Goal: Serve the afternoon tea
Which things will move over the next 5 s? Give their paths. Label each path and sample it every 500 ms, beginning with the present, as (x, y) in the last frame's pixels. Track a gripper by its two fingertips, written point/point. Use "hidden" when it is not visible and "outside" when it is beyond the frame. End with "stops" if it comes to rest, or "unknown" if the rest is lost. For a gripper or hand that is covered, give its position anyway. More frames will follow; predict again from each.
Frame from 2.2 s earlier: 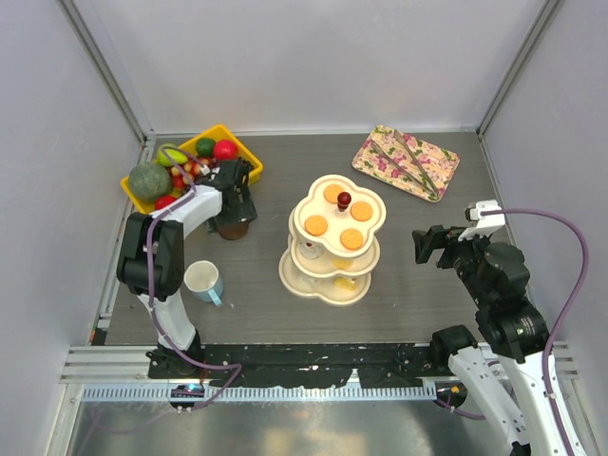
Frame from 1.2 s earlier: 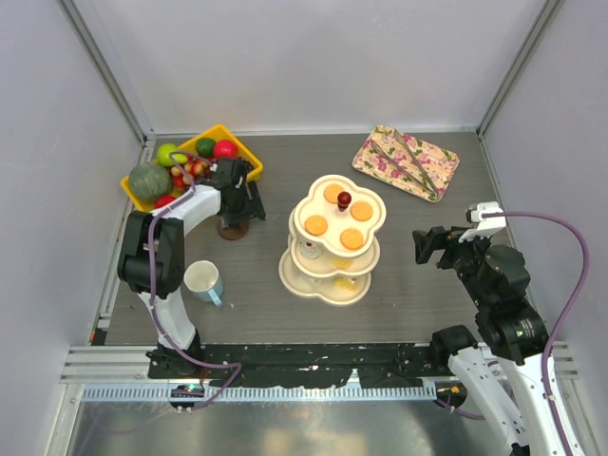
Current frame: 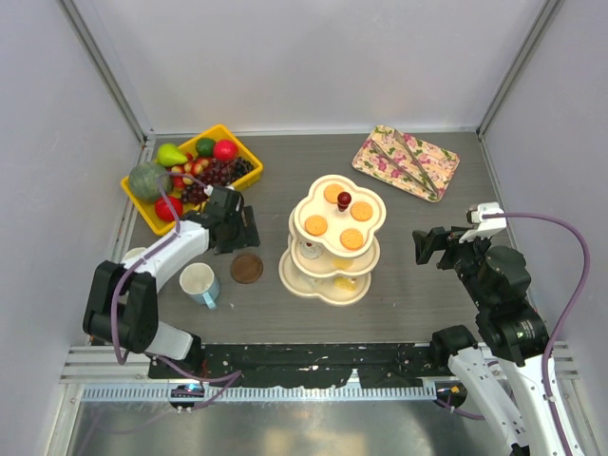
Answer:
brown wooden coaster: hidden (233, 227) (236, 228) (240, 229) (245, 230) stops
light blue mug: (199, 284) (199, 284) (199, 284) (199, 284) (199, 284) (199, 284) (199, 284) (201, 281) (205, 266) (220, 235) (232, 220)
robot's left gripper: (232, 249)/(256, 242) (234, 226)/(256, 219) (243, 227)/(262, 220) (254, 230)/(273, 224) (255, 227)/(275, 221) (233, 213)/(258, 207) (197, 260)/(222, 255) (210, 273)/(222, 269) (214, 264)/(216, 264) (236, 228)/(237, 228) (247, 223)/(248, 224)

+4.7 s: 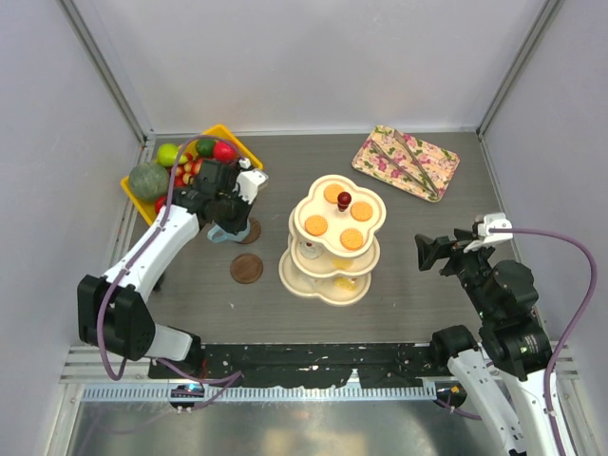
robot's left gripper: (244, 225)/(244, 225) (250, 224)/(250, 224) (252, 221)/(252, 222) (250, 223)/(252, 224) (236, 203)/(257, 219) (182, 206)/(219, 207) (144, 253)/(176, 239) (138, 266)/(160, 246) (138, 260)/(154, 241) (143, 250)/(144, 249) (158, 256)/(160, 254)
robot's right gripper: (417, 235)/(454, 229) (419, 235)/(455, 229) (419, 235)/(455, 229) (418, 236)/(456, 230) (419, 236)/(457, 230) (420, 237)/(458, 231) (422, 236)/(460, 232) (431, 234)/(470, 234) (432, 233)/(471, 234) stops

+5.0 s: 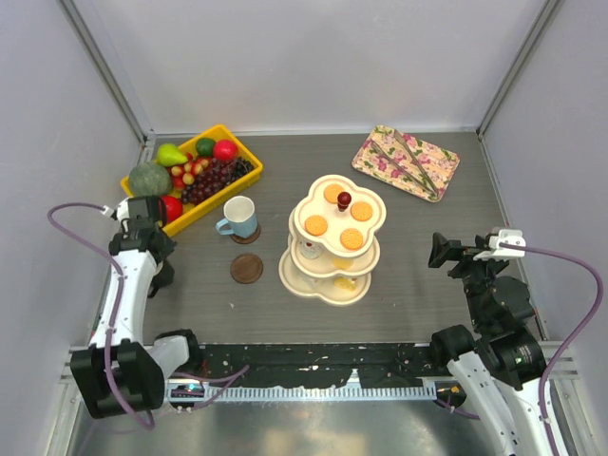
black mug with white interior: (154, 269) (193, 264) (223, 262) (234, 258) (240, 257) stops
robot's left gripper: (160, 254)/(162, 253) (212, 255)/(214, 255) (242, 252)/(244, 253) (253, 249)/(255, 249) (257, 249)/(259, 249) (258, 251)/(260, 252) (256, 253)/(258, 254) (256, 253)/(258, 254) (256, 253)/(259, 253) (248, 249)/(266, 250) (212, 232)/(249, 230)
robot's right gripper: (436, 233)/(475, 235) (441, 233)/(480, 236) (442, 233)/(482, 237) (442, 234)/(482, 238) (442, 234)/(483, 238) (443, 234)/(483, 238) (443, 234)/(483, 237) (443, 234)/(483, 237) (443, 234)/(483, 237) (443, 234)/(484, 238) (450, 234)/(490, 240)

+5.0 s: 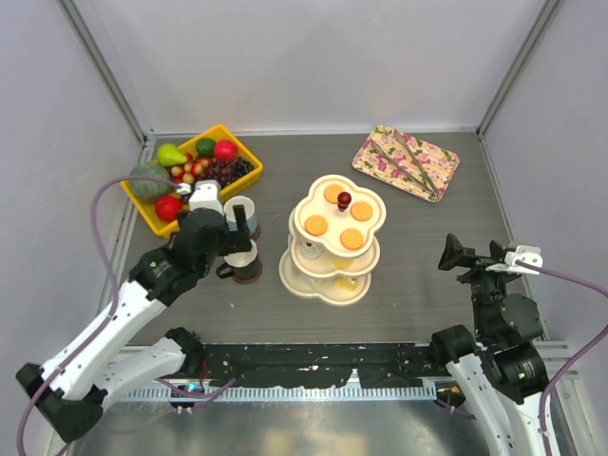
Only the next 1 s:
robot's left gripper: (208, 231)/(245, 228) (117, 252)/(157, 235) (117, 260)/(155, 240)
robot's right gripper: (450, 234)/(491, 240) (471, 235)/(513, 246) (474, 237)/(515, 252)

